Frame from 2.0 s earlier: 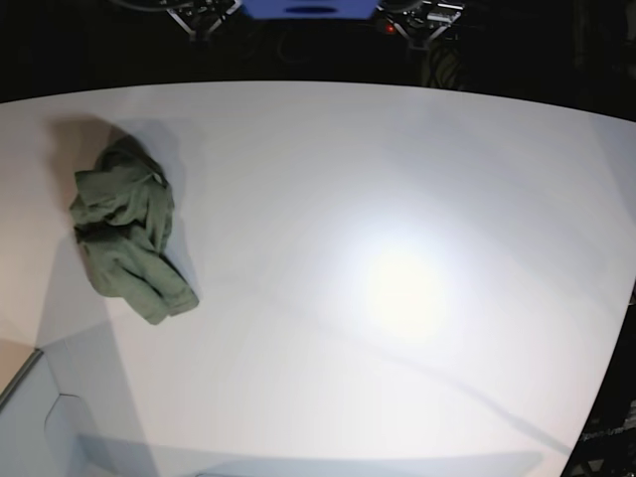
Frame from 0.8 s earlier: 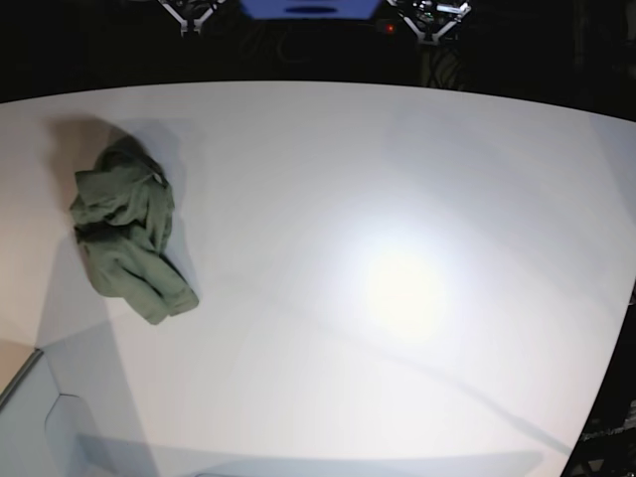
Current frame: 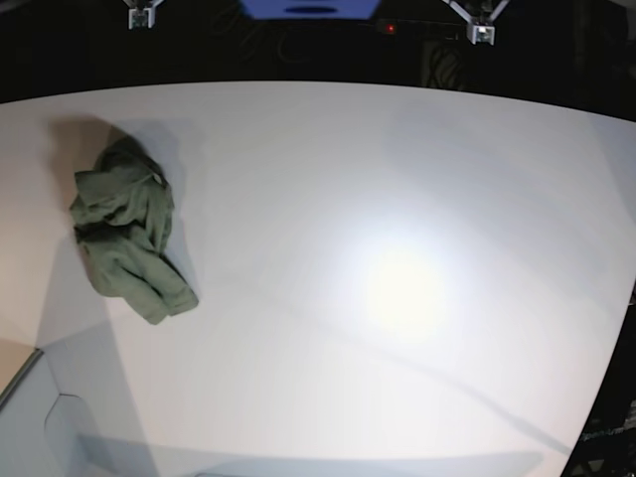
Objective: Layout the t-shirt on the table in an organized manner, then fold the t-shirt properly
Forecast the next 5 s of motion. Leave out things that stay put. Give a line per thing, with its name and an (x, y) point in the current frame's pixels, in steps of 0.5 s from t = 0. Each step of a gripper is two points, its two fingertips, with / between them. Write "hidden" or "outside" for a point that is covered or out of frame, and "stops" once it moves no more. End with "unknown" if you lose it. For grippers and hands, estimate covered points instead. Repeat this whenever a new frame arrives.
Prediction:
green t-shirt: (130, 229) (130, 229) (130, 229) (130, 229) (136, 254) (142, 280) (218, 331) (294, 361) (300, 323) (268, 283) (268, 283)
robot's left gripper: (451, 15)/(451, 15) (505, 90)/(505, 90) (523, 101)/(517, 101) (533, 109)/(505, 110) (534, 117)/(506, 118) (530, 113)/(503, 115) (531, 115)/(504, 117) (593, 125)/(567, 131) (586, 160)/(560, 168) (541, 182)/(514, 188) (534, 280)/(507, 288)
robot's right gripper: (157, 11)/(157, 11) (106, 115)/(105, 115) (107, 240)/(84, 236) (113, 273)/(89, 271) (106, 260)/(104, 260) (129, 375)/(126, 376) outside outside outside (131, 376)/(87, 367) (266, 211)/(220, 221)

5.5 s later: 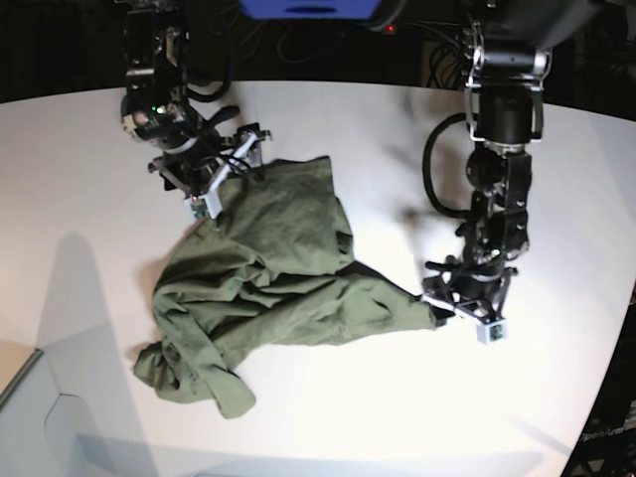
green t-shirt: (268, 283) (268, 283) (273, 283) (317, 282) (366, 280) (368, 278) (368, 277) (361, 286) (361, 330) (369, 394) (383, 425)
robot's left gripper: (457, 319)/(434, 325) (435, 323)/(411, 326) (415, 323)/(413, 324) (490, 325)/(488, 326) (519, 317)/(518, 318) (530, 286)/(529, 287) (530, 284)/(529, 284) (546, 305)/(545, 305) (611, 340)/(610, 341) outside outside
robot's right gripper: (259, 181)/(218, 189) (261, 178)/(219, 187) (261, 178)/(219, 187) (222, 181)/(222, 181) (284, 172)/(277, 177) (351, 167)/(323, 187) (373, 183)/(346, 200) (263, 230)/(261, 231) (146, 329)/(144, 330) (106, 473)/(103, 473) outside

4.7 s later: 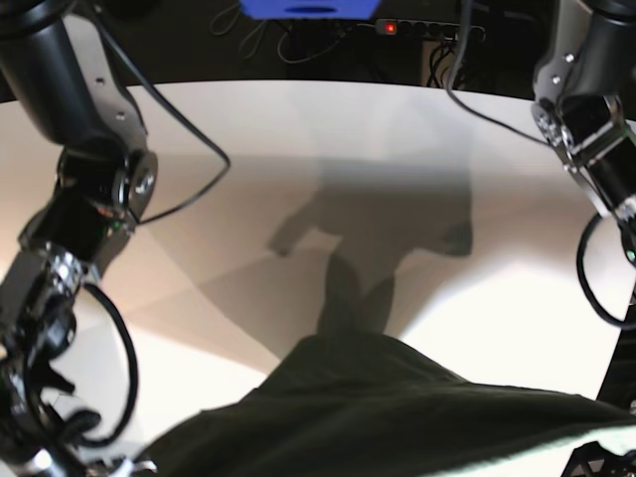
green t-shirt: (373, 419) (369, 426) (350, 389) (341, 319) (318, 296) (318, 294) (318, 294) (318, 294) (311, 290) (290, 260) (277, 240)
robot's left gripper: outside outside outside (553, 268)/(553, 269) (510, 243)/(509, 244) (542, 246)/(533, 257) (490, 361)/(481, 376) (409, 332)/(392, 338) (441, 297)/(425, 300) (375, 187)/(362, 185) (395, 312)/(379, 316)
robot's right gripper: outside outside outside (143, 340)/(141, 341) (117, 272)/(106, 276) (101, 262)/(61, 271) (240, 238)/(201, 256) (272, 232)/(236, 247) (229, 248)/(196, 258) (140, 328)/(109, 332) (132, 303)/(98, 310)

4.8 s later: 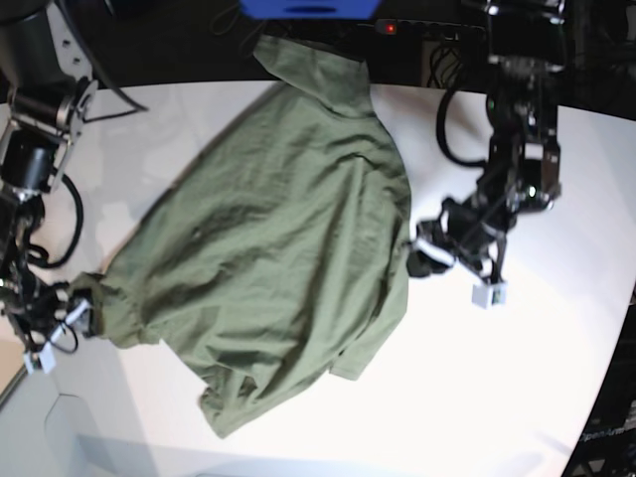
green t-shirt: (277, 240) (277, 240) (277, 240) (278, 240) (279, 240) (303, 240) (354, 226) (358, 225) (358, 225) (366, 227) (374, 230)
robot's left gripper: (420, 273)/(407, 275) (392, 341)/(365, 345) (384, 335)/(354, 333) (381, 316)/(360, 314) (383, 311)/(381, 310) (504, 302)/(503, 303) (544, 193)/(543, 193) (583, 235)/(568, 257) (504, 303)/(503, 303) (554, 276)/(554, 277) (584, 262)/(584, 262)
robot's right gripper: (98, 338)/(66, 339) (157, 265)/(121, 274) (156, 257)/(120, 266) (156, 258)/(120, 267) (155, 259)/(119, 268) (156, 257)/(120, 266) (159, 256)/(123, 265) (167, 246)/(132, 255) (163, 236)/(127, 245) (165, 240)/(129, 250) (197, 239)/(162, 254)

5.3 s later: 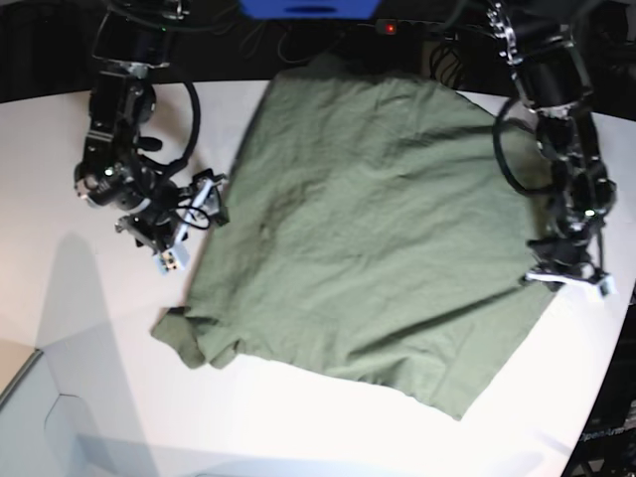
green t-shirt: (379, 232) (382, 232) (385, 231) (386, 232) (370, 244) (396, 236) stops
robot's left gripper: (552, 293)/(552, 293) (535, 269)/(535, 269) (542, 236)/(542, 236) (557, 213)/(557, 213) (524, 221)/(524, 221) (523, 219)/(523, 219) (524, 217)/(524, 217) (523, 218)/(523, 218) (523, 218)/(523, 218) (522, 211)/(522, 211) (522, 213)/(522, 213)
robot's right gripper: (222, 223)/(187, 237) (233, 235)/(199, 244) (243, 259)/(212, 263) (234, 315)/(232, 316) (285, 354)/(284, 355) (412, 275)/(398, 292) (353, 334)/(326, 356) (314, 286)/(279, 307) (285, 288)/(251, 306) (270, 309)/(269, 310) (381, 399)/(379, 400)

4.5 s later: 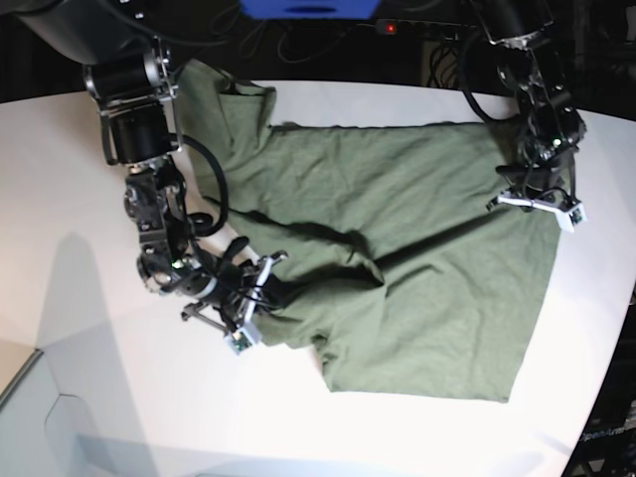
green t-shirt: (396, 236) (397, 240) (402, 234) (406, 229) (407, 227) (407, 227) (407, 227) (389, 244) (374, 275) (364, 281) (362, 281)
robot's left gripper: (522, 211)/(522, 211) (522, 213)/(522, 213) (524, 213)/(524, 213) (522, 207)/(522, 208) (522, 207)/(521, 207) (519, 206)/(519, 207) (520, 206)/(519, 206) (521, 206)/(520, 206) (520, 205)/(519, 205) (555, 206)/(555, 207) (474, 293)/(474, 293)
robot's right gripper: (270, 309)/(269, 310) (381, 399)/(379, 400) (525, 237)/(516, 262) (463, 304)/(439, 333) (419, 297)/(395, 318) (388, 302)/(364, 320) (392, 264)/(373, 282) (337, 358)/(335, 359) (190, 419)/(188, 419) (134, 414)/(133, 413) (135, 395)/(120, 388)

